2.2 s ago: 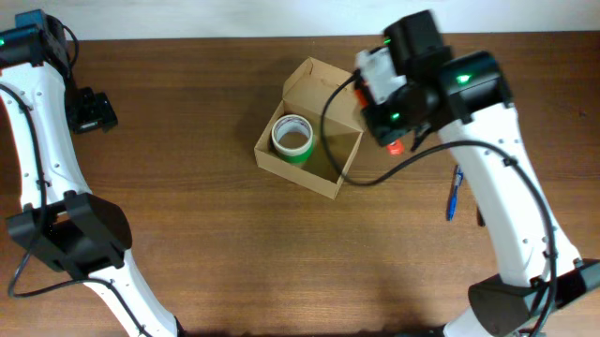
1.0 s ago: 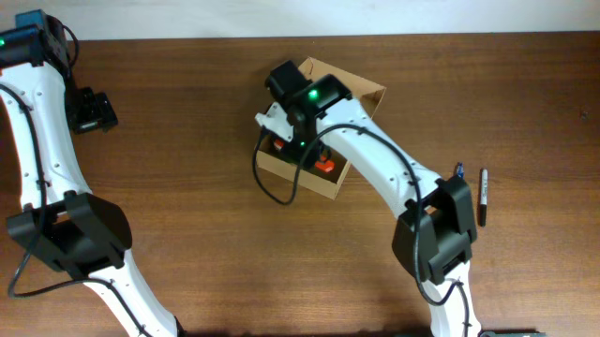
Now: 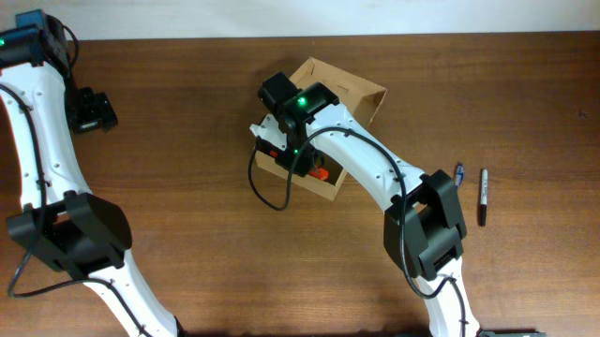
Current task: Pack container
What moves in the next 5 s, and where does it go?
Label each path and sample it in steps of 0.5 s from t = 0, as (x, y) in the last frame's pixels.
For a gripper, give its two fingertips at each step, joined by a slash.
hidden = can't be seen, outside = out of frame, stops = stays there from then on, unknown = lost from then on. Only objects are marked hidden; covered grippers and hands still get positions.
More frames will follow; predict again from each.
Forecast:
black and white marker: (483, 197) (483, 197) (483, 197) (483, 197) (483, 197) (483, 197) (482, 196) (481, 196) (480, 194) (489, 121) (413, 93)
robot's right gripper: (296, 166)/(300, 159) (295, 169)/(302, 157) (289, 139)/(300, 124) (345, 84)/(370, 66) (536, 137)/(582, 141) (483, 181)/(512, 186) (469, 188)/(498, 192) (465, 196)/(492, 202) (478, 195)/(479, 195) (480, 136)/(480, 137) (403, 79)/(403, 79)

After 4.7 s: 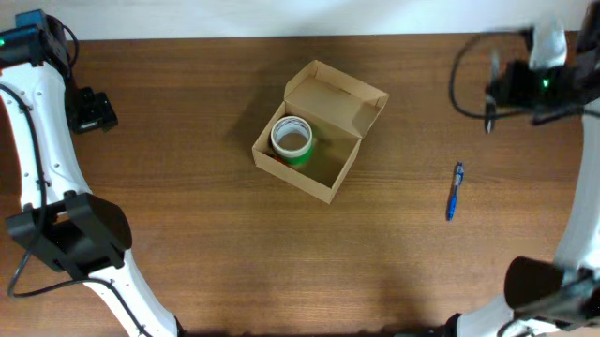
black and white marker: (492, 92) (361, 94) (308, 125) (302, 139) (298, 149) (294, 159) (294, 166) (303, 169) (308, 170) stops
robot's left gripper: (52, 149)/(106, 132) (52, 149)/(106, 132) (52, 149)/(106, 132) (52, 149)/(106, 132) (52, 149)/(106, 132) (52, 149)/(106, 132) (52, 149)/(106, 132) (52, 149)/(106, 132) (53, 149)/(106, 132) (53, 149)/(106, 132) (80, 118)/(125, 96)
robot's right gripper: (487, 88)/(488, 88) (356, 98)/(356, 98) (305, 119)/(305, 119) (299, 136)/(300, 135) (298, 155)/(298, 154) (291, 159)/(291, 159) (293, 170)/(293, 170) (289, 174)/(297, 165) (299, 88)/(313, 75) (441, 50)/(442, 50) (441, 110)/(441, 110)

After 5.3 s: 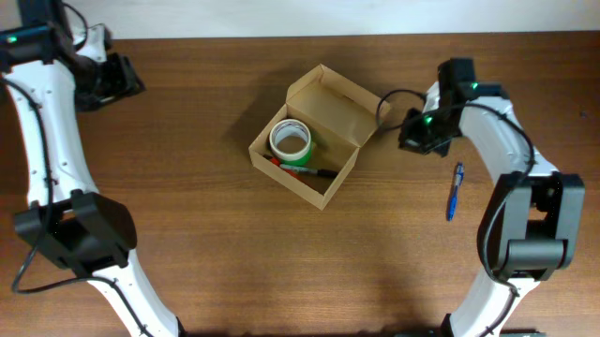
cardboard box with lid: (320, 136) (313, 130) (306, 125) (301, 120) (302, 119) (303, 114) (298, 106) (296, 102) (299, 100) stops
orange utility knife: (291, 174) hidden hidden hidden hidden hidden (294, 163) (296, 163) (296, 160) (296, 158) hidden
black and white marker: (308, 170) (309, 165) (310, 159) (311, 155) (311, 155) (311, 155) (311, 152) (316, 155) (317, 153) (318, 151) (317, 146)
white and green tape rolls: (291, 142) (287, 141) (284, 140) (281, 138) (282, 138) (282, 137) (279, 136) (278, 135) (281, 133) stops
robot's left gripper: (123, 97)/(145, 88) (168, 90)/(186, 88) (190, 97)/(192, 97) (251, 97)/(251, 97) (269, 103)/(269, 103) (271, 87)/(271, 87) (274, 73)/(274, 73) (266, 68)/(266, 68) stops
robot's right gripper: (401, 145)/(401, 145) (355, 114)/(355, 114) (350, 110)/(350, 110) (366, 107)/(366, 107) (352, 119)/(352, 119) (344, 106)/(344, 106) (337, 96)/(337, 96) (334, 96)/(334, 96) (338, 93)/(338, 93) (346, 87)/(346, 87) (351, 84)/(351, 84)

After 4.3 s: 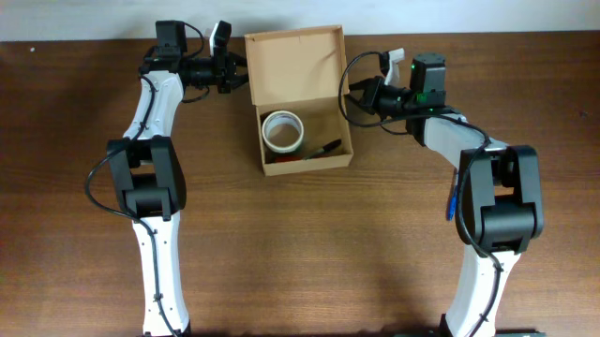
cardboard box with lid: (300, 99) (302, 101) (304, 102) (301, 107) (298, 111) (295, 116) (292, 132) stops
black and white marker: (318, 153) (317, 148) (317, 143) (315, 142) (312, 141) (310, 140) (305, 140) hidden hidden hidden hidden
robot's left gripper: (263, 68)/(263, 68) (263, 68)/(263, 68) (268, 66)/(268, 66) (287, 71)/(287, 71) (285, 57)/(285, 57) (284, 61)/(284, 61) (287, 101)/(287, 101) (259, 80)/(259, 80) (234, 66)/(234, 67) (230, 71)/(230, 71) (210, 83)/(210, 83)
robot's right gripper: (343, 89)/(343, 89) (347, 88)/(347, 88) (356, 81)/(356, 81) (352, 77)/(352, 77) (348, 67)/(348, 67) (344, 72)/(344, 72) (335, 77)/(335, 77) (319, 76)/(319, 76) (315, 13)/(315, 13) outside (356, 45)/(356, 45)

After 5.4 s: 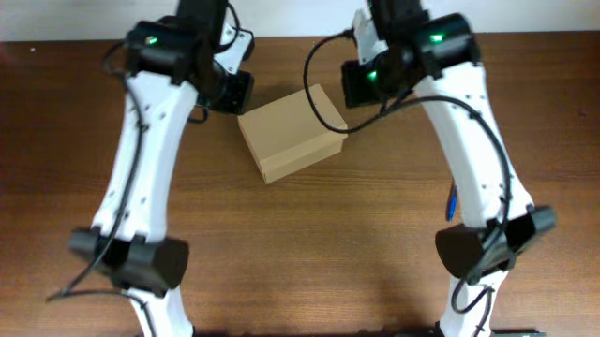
robot's left gripper: (236, 101)/(236, 101) (247, 123)/(247, 123) (261, 135)/(261, 135) (262, 134)/(262, 134) (257, 131)/(257, 131) (225, 114)/(225, 114) (220, 135)/(220, 135) (236, 123)/(236, 123) (245, 131)/(245, 131) stops
robot's right gripper: (348, 95)/(348, 95) (340, 117)/(340, 117) (337, 138)/(337, 138) (337, 137)/(337, 137) (336, 106)/(336, 106) (372, 83)/(372, 83) (386, 100)/(386, 100) (384, 112)/(384, 112) (374, 134)/(374, 134) (342, 147)/(342, 147) (344, 150)/(344, 150)

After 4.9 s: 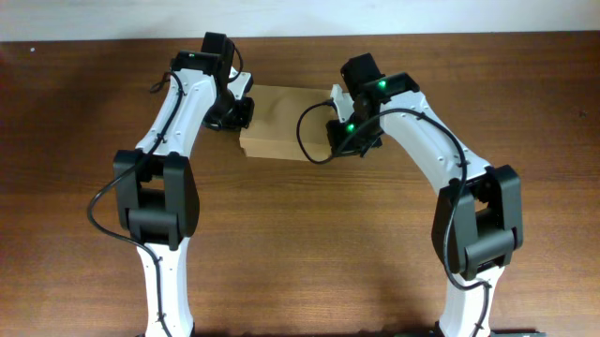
robot's left gripper: (243, 129)/(243, 129) (197, 122)/(197, 122) (132, 55)/(138, 56) (95, 36)/(152, 37) stops
robot's right gripper: (337, 152)/(337, 152) (400, 131)/(400, 131) (446, 52)/(449, 51) (430, 61)/(485, 54) (430, 67)/(484, 61) (435, 65)/(491, 56) (448, 162)/(513, 145) (417, 209)/(469, 195) (409, 212)/(459, 199) (405, 216)/(452, 203) (405, 216)/(452, 203)

